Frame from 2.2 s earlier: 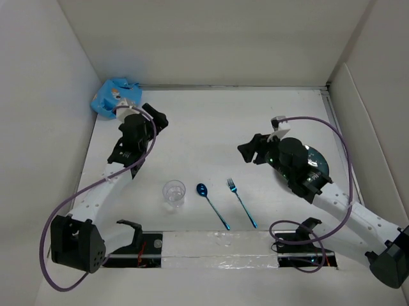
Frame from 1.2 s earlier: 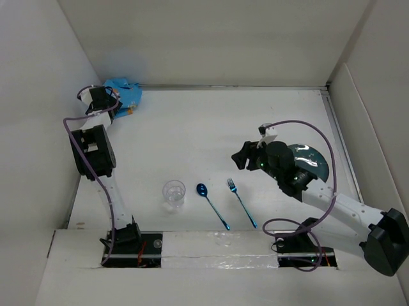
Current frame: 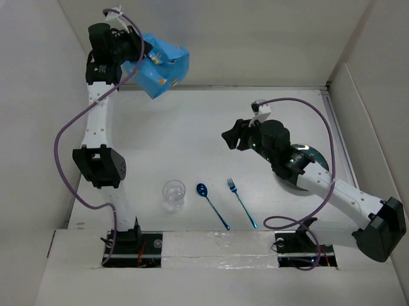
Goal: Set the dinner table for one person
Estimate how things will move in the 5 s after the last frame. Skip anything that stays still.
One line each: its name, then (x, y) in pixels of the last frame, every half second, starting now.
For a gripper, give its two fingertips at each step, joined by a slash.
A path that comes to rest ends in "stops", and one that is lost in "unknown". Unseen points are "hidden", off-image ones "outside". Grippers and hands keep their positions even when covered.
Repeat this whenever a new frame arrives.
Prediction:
blue patterned cloth placemat: (157, 65) (211, 106) (232, 122) (231, 122) (231, 122) (231, 122) (231, 122) (223, 121) (212, 114) (207, 107) (209, 89)
robot's left gripper: (152, 45)/(153, 45) (219, 117)/(232, 124) (177, 105)/(195, 101) (160, 116)/(173, 106) (169, 111)/(177, 105) (174, 107)/(182, 103) (176, 106)/(177, 105) (166, 108)/(167, 107) (147, 84)/(148, 83) (120, 41)/(121, 40) (134, 51)/(135, 50)
robot's right gripper: (222, 134)/(233, 131) (229, 136)/(240, 136) (239, 142)/(250, 144) (240, 153)/(250, 155) (247, 156)/(247, 156) (248, 149)/(256, 151) (235, 162)/(247, 163) (239, 158)/(239, 158) (259, 129)/(259, 129) (293, 79)/(293, 79) (280, 53)/(280, 53)

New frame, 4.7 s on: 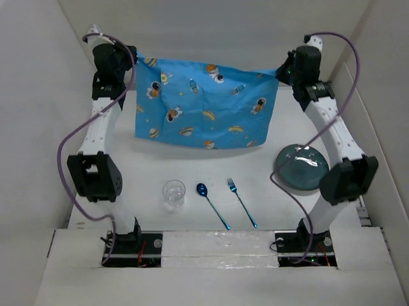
blue patterned cloth placemat: (206, 104) (212, 76) (214, 106) (213, 116) (213, 123) stops
dark green plate: (302, 168) (302, 168) (302, 168) (302, 168) (302, 168) (302, 168) (302, 168) (305, 160) (309, 150) (258, 132) (218, 113)
robot's left gripper: (132, 47)/(133, 45) (134, 66)/(135, 65) (150, 127)/(151, 126) (152, 142)/(152, 141) (147, 146)/(154, 133) (148, 114)/(152, 113) (165, 149)/(177, 152) (163, 150)/(175, 154) (162, 151)/(174, 153) (162, 150)/(174, 151) (162, 149)/(173, 150)
robot's right gripper: (280, 69)/(280, 69) (289, 71)/(289, 71) (275, 129)/(275, 129) (276, 136)/(276, 136) (279, 131)/(287, 136) (322, 152)/(330, 167) (325, 175)/(328, 193) (323, 171)/(324, 172) (335, 161)/(335, 161) (299, 139)/(299, 139) (240, 114)/(240, 114)

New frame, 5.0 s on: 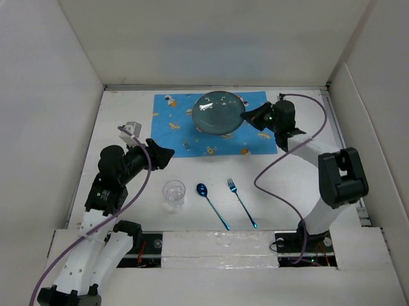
dark green plate: (219, 113) (211, 118) (209, 124) stops
clear cup: (174, 193) (174, 193) (174, 193) (174, 193) (174, 193) (176, 193) (194, 148) (250, 89) (255, 97) (257, 98) (260, 99)
robot's left gripper: (162, 149)/(173, 150) (162, 149)/(173, 150) (162, 149)/(173, 150) (162, 148)/(171, 149) (161, 146)/(165, 146) (137, 136)/(148, 137) (140, 137)/(152, 138) (141, 137)/(153, 138) (143, 137)/(155, 137) stops
robot's right gripper: (241, 115)/(241, 115) (231, 119)/(231, 119) (228, 128)/(229, 129) (232, 116)/(242, 125) (192, 159)/(201, 157) (181, 185)/(186, 182) (204, 123)/(204, 123) (262, 93)/(262, 93) (264, 94)/(264, 94) (266, 97)/(266, 97) (264, 98)/(273, 101)

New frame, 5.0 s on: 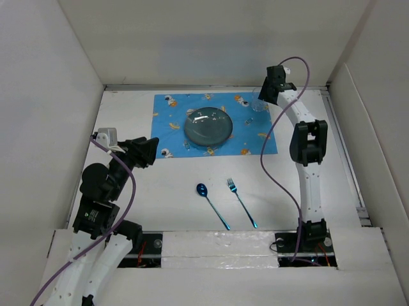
blue metal spoon: (212, 205) (212, 205) (212, 205) (210, 206) (208, 195) (236, 139) (245, 124) stops
robot's right gripper: (264, 98)/(273, 101) (246, 115)/(246, 115) (214, 207)/(224, 201) (208, 207)/(214, 203) (207, 204)/(207, 204) (237, 127)/(237, 127) (247, 119)/(247, 119) (247, 124)/(247, 124) (247, 123)/(251, 124) (231, 181)/(234, 180) (235, 201)/(242, 200)

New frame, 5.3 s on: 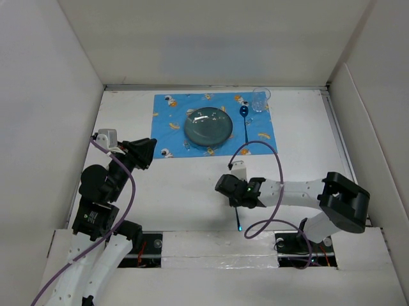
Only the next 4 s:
blue metal fork: (235, 204) (200, 177) (178, 145) (171, 133) stops
robot's left gripper: (149, 138)/(155, 138) (146, 138)/(154, 138) (142, 138)/(152, 138) (142, 138)/(153, 138) (144, 138)/(154, 138) (145, 138)/(155, 138) (144, 138)/(155, 138) (141, 138)/(160, 139) (136, 139)/(155, 139)
robot's right gripper: (235, 200)/(235, 200) (203, 175)/(203, 175) (167, 127)/(167, 127) (172, 125)/(172, 125) (172, 131)/(173, 131) (175, 128)/(176, 128) (171, 132)/(175, 132) (181, 85)/(202, 85) (251, 156)/(267, 151)

